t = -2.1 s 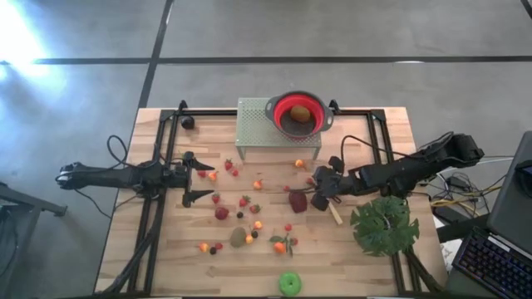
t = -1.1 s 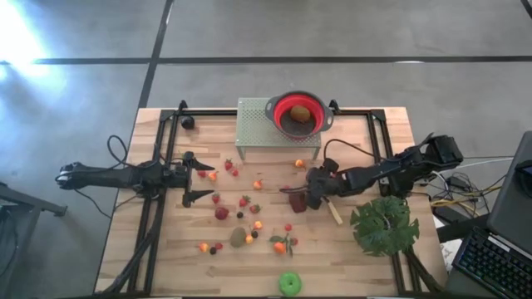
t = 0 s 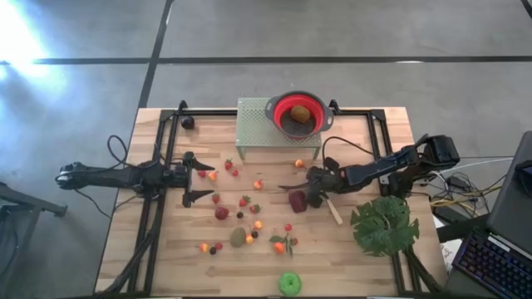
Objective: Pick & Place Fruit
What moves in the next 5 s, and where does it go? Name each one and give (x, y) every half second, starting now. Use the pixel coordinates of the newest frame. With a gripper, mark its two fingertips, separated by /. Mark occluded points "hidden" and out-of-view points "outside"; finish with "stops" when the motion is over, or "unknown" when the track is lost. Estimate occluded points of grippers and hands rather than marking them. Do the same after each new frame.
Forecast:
red raspberry: hidden hidden (289, 150) (295, 129) (299, 114) (296, 120) (290, 130) stops
robot's right gripper: (308, 182)/(310, 178) (304, 184)/(306, 180) (289, 171)/(290, 165) (292, 127)/(294, 122) (299, 115)/(302, 111) (298, 117)/(304, 110) (295, 113)/(304, 102) (287, 136)/(292, 123) (290, 180)/(292, 167) (286, 192)/(287, 180) (281, 196)/(283, 185)

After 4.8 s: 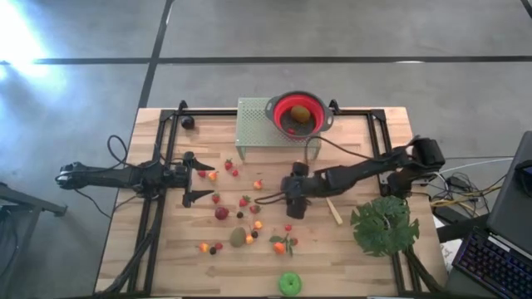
red raspberry: hidden hidden hidden hidden hidden hidden hidden hidden (283, 143) (288, 124) (294, 113)
robot's right gripper: (282, 197)/(284, 185) (282, 193)/(285, 183) (283, 190)/(287, 179) (288, 191)/(291, 179) (286, 193)/(288, 183) (287, 192)/(288, 188) (287, 195)/(288, 190) (275, 187)/(275, 182) (279, 154)/(280, 148) (286, 129)/(288, 123) (296, 108)/(299, 103)

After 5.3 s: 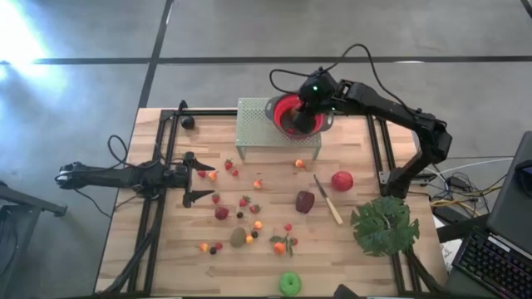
red raspberry: (297, 108) hidden hidden (303, 111) hidden hidden (309, 115) stops
robot's right gripper: (298, 109)/(301, 105) (300, 112)/(303, 108) (300, 114)/(305, 109) (299, 115)/(305, 107) (297, 112)/(305, 102) (304, 108)/(313, 97) (310, 137)/(315, 127) (313, 171)/(315, 163) (302, 179)/(306, 171) (295, 174)/(302, 168) (288, 177)/(294, 172)

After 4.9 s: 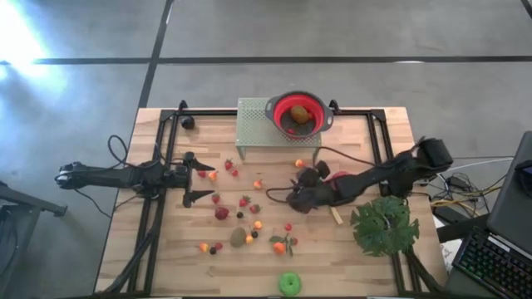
yellow-red cherry: (299, 164) (299, 164) hidden hidden hidden hidden hidden hidden hidden hidden (274, 183)
robot's right gripper: (291, 178)/(297, 173) (289, 172)/(297, 167) (289, 171)/(299, 164) (292, 169)/(304, 161) (291, 168)/(304, 159) (293, 170)/(303, 163) (294, 169)/(300, 165) (295, 168)/(298, 166) (295, 169)/(298, 166) (285, 177)/(289, 174) (273, 187)/(275, 183)

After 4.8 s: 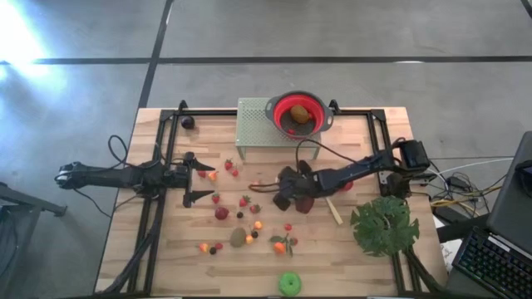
yellow-red cherry: (278, 180) (269, 187) (264, 185) (266, 170) (275, 147) (287, 125) (294, 112) hidden hidden hidden hidden
robot's right gripper: (278, 183)/(280, 180) (267, 192)/(270, 187) (264, 190)/(266, 185) (268, 173)/(270, 168) (275, 151)/(278, 146) (294, 124)/(298, 119) (303, 114)/(307, 109) (307, 111)/(311, 107) stops

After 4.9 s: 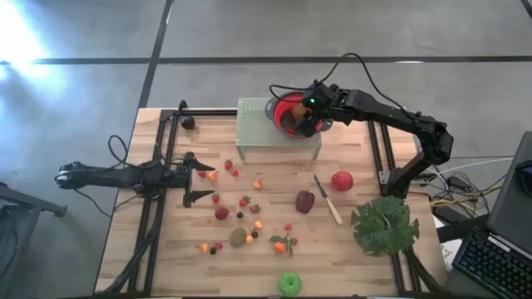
robot's right gripper: (306, 115)/(314, 106) (297, 132)/(303, 122) (289, 163)/(291, 154) (290, 181)/(290, 173) (289, 203)/(288, 198) (293, 221)/(292, 218) (291, 234)/(289, 227) (291, 234)/(289, 226) (296, 226)/(294, 218) stops

